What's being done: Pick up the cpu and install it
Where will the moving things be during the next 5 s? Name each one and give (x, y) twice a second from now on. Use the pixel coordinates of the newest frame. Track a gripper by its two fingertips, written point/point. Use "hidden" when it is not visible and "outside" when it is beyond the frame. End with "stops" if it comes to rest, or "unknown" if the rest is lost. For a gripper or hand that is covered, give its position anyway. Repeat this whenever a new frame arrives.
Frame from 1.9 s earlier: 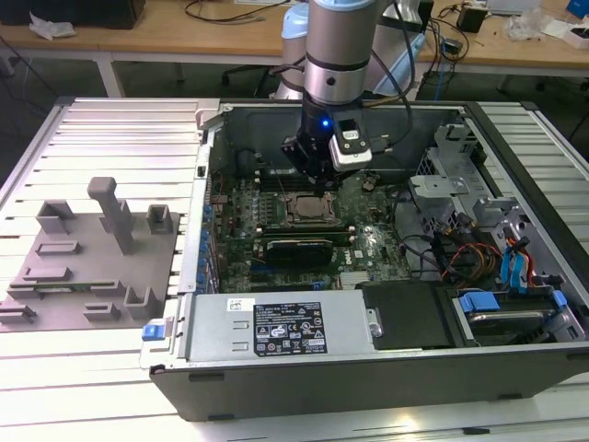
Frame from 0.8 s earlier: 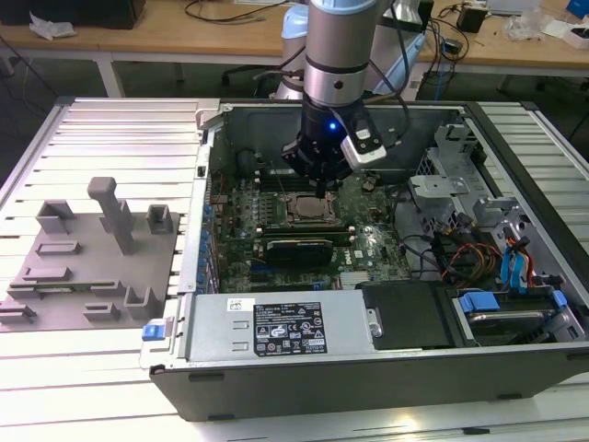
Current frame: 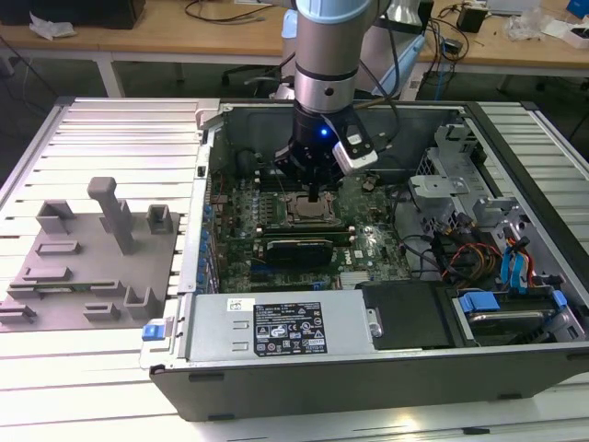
gripper: (313, 200)/(312, 200) (312, 200)/(312, 200) (312, 200)/(311, 200) (312, 199)/(312, 199) (312, 196)/(312, 196) (312, 195)/(312, 195) (311, 195)/(311, 195) (305, 195)/(305, 195) (295, 195)/(295, 195) (287, 195)/(286, 195) (283, 195)/(283, 195)

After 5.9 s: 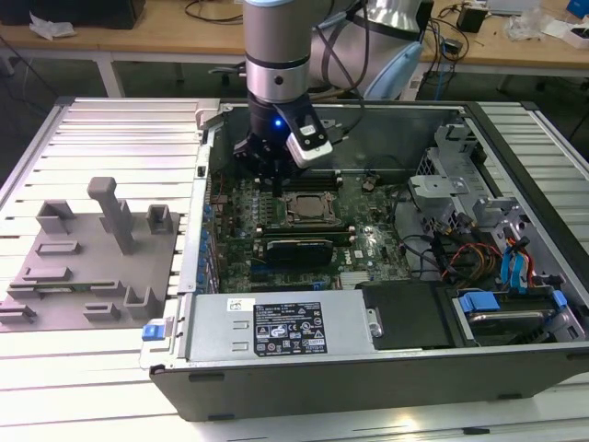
gripper: (278, 195)/(277, 195) (272, 195)/(272, 195) (271, 191)/(271, 191) (271, 188)/(270, 188) (271, 185)/(270, 185) (271, 185)/(270, 185) (266, 185)/(265, 185) (266, 180)/(265, 180) (265, 174)/(265, 174) (266, 171)/(265, 171) (272, 171)/(271, 171)

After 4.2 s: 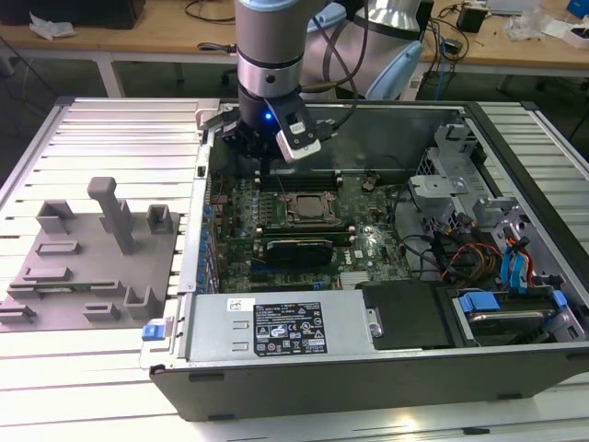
thin metal CPU socket lever: (280, 181) (282, 181) (286, 182) (294, 183) (303, 184) stops
gripper: (265, 172)/(265, 172) (267, 171)/(267, 171) (278, 171)/(278, 171) (289, 171)/(289, 171) (294, 171)/(294, 171) (295, 171)/(294, 171) (295, 173)/(294, 173) (295, 175)/(295, 175) (295, 176)/(295, 176) stops

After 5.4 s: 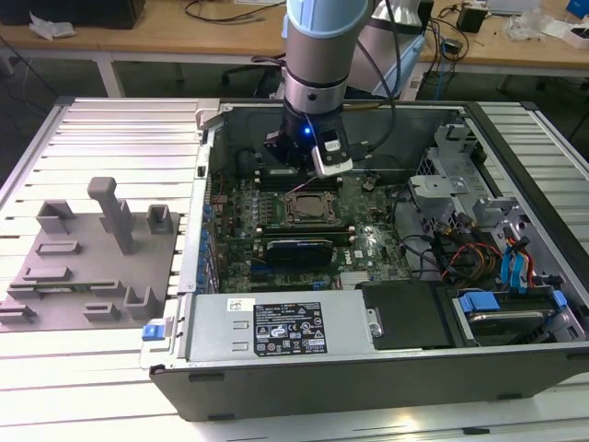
gripper: (302, 181)/(301, 181) (305, 181)/(304, 181) (305, 182)/(304, 182) (305, 183)/(305, 183) (305, 182)/(305, 182) (307, 182)/(307, 182) (310, 184)/(310, 184) stops

